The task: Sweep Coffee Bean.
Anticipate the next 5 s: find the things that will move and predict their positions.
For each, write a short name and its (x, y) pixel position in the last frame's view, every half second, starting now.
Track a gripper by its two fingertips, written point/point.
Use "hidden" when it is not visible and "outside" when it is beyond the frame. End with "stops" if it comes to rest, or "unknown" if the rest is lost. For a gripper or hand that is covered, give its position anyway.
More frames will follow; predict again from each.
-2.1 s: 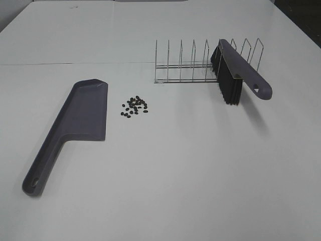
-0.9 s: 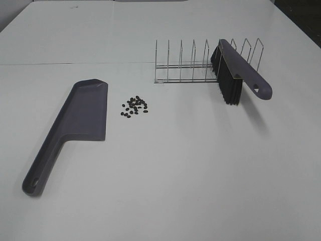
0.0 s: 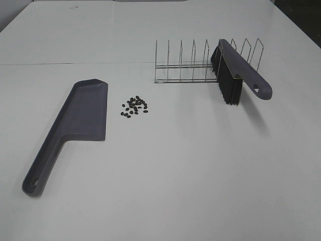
gray dustpan: (73, 127) (73, 127) (73, 127) (73, 127) (73, 127) (73, 127) (73, 127) (73, 127) (73, 127) (71, 120) (70, 112)
left gripper: outside outside outside outside outside outside (5, 128)/(45, 125) (23, 153)/(61, 150) (30, 160)/(66, 159) (32, 153)/(62, 153) (33, 145)/(57, 145)

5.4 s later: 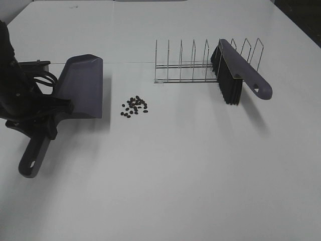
gray dustpan: (68, 105) (68, 107) (68, 107) (68, 107) (68, 105) (69, 105) (69, 104) (69, 104) (67, 101) (65, 116) (72, 131)
gray brush with black bristles: (237, 72) (237, 72) (237, 72) (237, 72) (237, 72) (237, 72) (237, 72) (241, 55) (249, 23) (239, 27) (228, 63)
left gripper: (34, 139)/(53, 139) (33, 140)/(52, 141) (33, 141)/(52, 141) (33, 141)/(52, 141) (33, 139)/(52, 139) (34, 138)/(53, 138) (34, 138)/(53, 138) (34, 138)/(53, 138) (31, 135)/(51, 135) (28, 148)/(48, 149) (35, 162)/(55, 164)
right gripper: outside outside outside (245, 15)/(276, 14) (230, 47)/(256, 46) (223, 62)/(246, 60) (225, 71)/(243, 68) (229, 55)/(245, 52) (237, 20)/(254, 16) (222, 23)/(242, 19) (209, 61)/(229, 56)

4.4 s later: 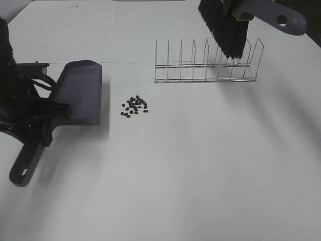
gray dustpan: (64, 112) (70, 129) (81, 137) stops
gray brush with black bristles: (241, 19) (230, 59) (219, 79) (189, 102) (140, 114) (119, 107) (169, 37) (236, 47) (251, 68) (253, 89) (246, 83)
pile of coffee beans: (134, 106) (134, 106) (134, 106) (134, 106) (106, 114) (91, 121) stops
left gripper: (27, 145)/(47, 146) (33, 161)/(52, 162) (44, 169)/(63, 171) stops
right gripper: (225, 15)/(244, 10) (211, 57)/(231, 53) (202, 76)/(221, 72) (173, 101)/(189, 96) (124, 115)/(141, 109) (103, 110)/(122, 104) (151, 32)/(170, 26) (220, 44)/(239, 38) (236, 66)/(255, 62) (240, 88)/(257, 83) (234, 82)/(251, 77)

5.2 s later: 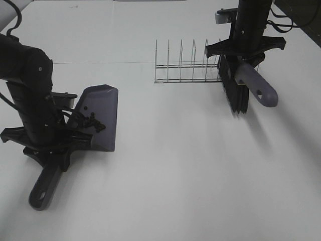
gray dustpan: (82, 136) (82, 136) (82, 136) (82, 136) (82, 136) (98, 125) (110, 125) (117, 128) stops
gray brush with black bristles: (243, 80) (244, 78) (239, 72) stops
pile of coffee beans: (91, 123) (91, 123) (91, 123) (91, 123) (91, 123) (105, 112) (117, 113) (123, 117) stops
left gripper: (45, 169)/(64, 171) (45, 169)/(64, 171) (45, 169)/(64, 171) (45, 169)/(64, 171) (45, 169)/(64, 171) (61, 158)/(80, 160) (76, 157)/(95, 159) (80, 153)/(105, 155) (43, 121)/(83, 124) (0, 88)/(40, 91) outside
right gripper: (231, 78)/(248, 74) (232, 77)/(249, 73) (228, 70)/(245, 67) (223, 66)/(245, 63) (222, 54)/(251, 52) (229, 40)/(262, 39) (245, 52)/(283, 51) (275, 67)/(307, 65) (307, 73)/(320, 71) outside outside

